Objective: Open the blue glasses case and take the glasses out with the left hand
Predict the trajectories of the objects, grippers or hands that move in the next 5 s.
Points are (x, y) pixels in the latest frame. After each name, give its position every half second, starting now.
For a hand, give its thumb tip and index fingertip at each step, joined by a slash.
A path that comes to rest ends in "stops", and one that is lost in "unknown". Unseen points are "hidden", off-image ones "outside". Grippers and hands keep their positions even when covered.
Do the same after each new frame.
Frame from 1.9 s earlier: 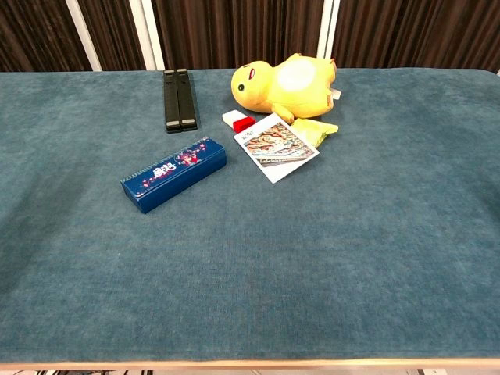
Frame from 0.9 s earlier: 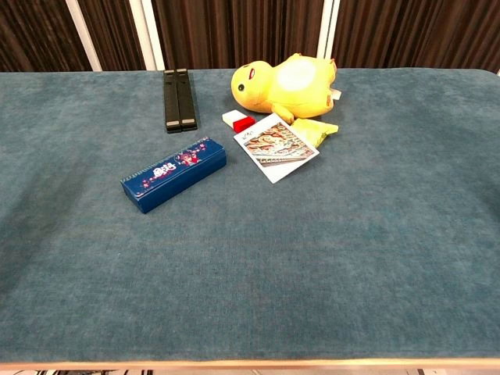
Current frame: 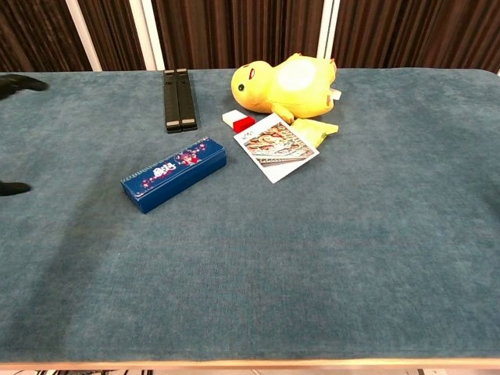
blue glasses case: (174, 174) (174, 174) (174, 174) (172, 171) (171, 170) (171, 170) (171, 170) (172, 170) (173, 169) (174, 169) (177, 163)
left robot hand: (30, 187)/(48, 87) (147, 196)/(167, 108) (166, 205)/(186, 126) (131, 188)/(146, 112) (115, 178)/(130, 106) (122, 172)/(149, 107) (131, 176)/(162, 122) (134, 174)/(163, 128) (137, 171)/(165, 130) (139, 166)/(166, 132) (149, 138)/(168, 107)

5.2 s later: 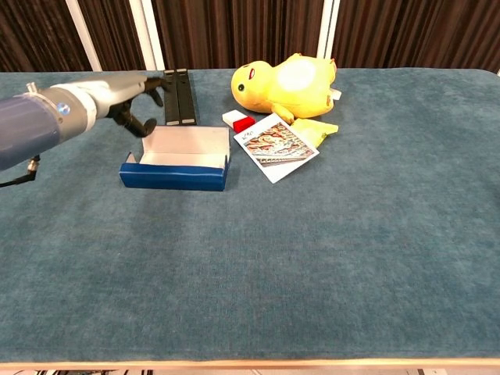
blue glasses case: (179, 159) (179, 163) (179, 164) (177, 165) (154, 179) (155, 201) (159, 204) (155, 207) (139, 221) (117, 242) (112, 247)
wire-rimmed glasses: hidden hidden hidden hidden hidden (185, 196) (188, 196) (185, 197) (166, 204) (138, 215) (129, 217)
left robot hand: (154, 122)/(169, 89) (141, 138)/(162, 95) (118, 181)/(148, 148) (107, 189)/(127, 167) (95, 220)/(121, 197) (144, 229)/(185, 200) (173, 183)/(216, 152) (170, 176)/(207, 159) (144, 178)/(175, 171) (94, 194)/(125, 183) (84, 203)/(114, 184)

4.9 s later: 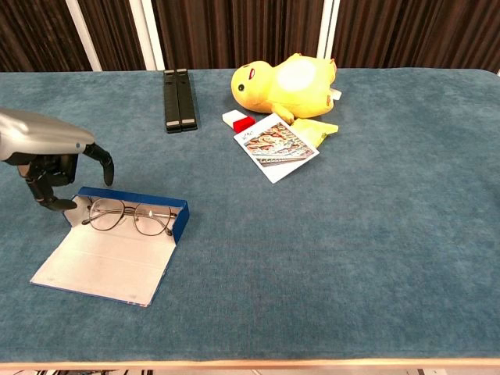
blue glasses case: (112, 247) (112, 247) (112, 247) (112, 247) (108, 246) (101, 219) (82, 192) (77, 180) (78, 174) (78, 176) (84, 178)
wire-rimmed glasses: (129, 217) (129, 217) (129, 217) (129, 217) (127, 217) (117, 191) (90, 167) (81, 163) (78, 186) (74, 210) (74, 210)
left robot hand: (76, 205)/(109, 184) (118, 195)/(134, 180) (125, 201)/(137, 188) (126, 203)/(138, 192) (126, 200)/(137, 191) (115, 175)/(124, 164) (87, 154)/(94, 141) (78, 144)/(83, 131) (79, 139)/(83, 126) (78, 144)/(83, 126) (67, 168)/(72, 143)

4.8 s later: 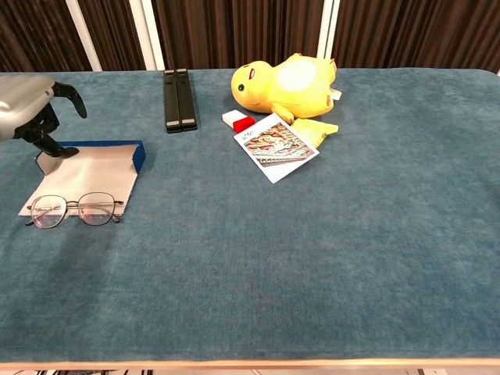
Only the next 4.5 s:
wire-rimmed glasses: (74, 210) (74, 210) (74, 210) (74, 210) (74, 211) (71, 213) (119, 196) (167, 190) (196, 197) (196, 198)
left robot hand: (78, 151)/(84, 117) (52, 194)/(54, 180) (62, 197)/(65, 188) (72, 202)/(74, 196) (75, 206)/(76, 201) (74, 209)/(75, 205) (118, 191)/(119, 186) (163, 186)/(166, 178) (180, 188)/(187, 163) (162, 177)/(173, 132)

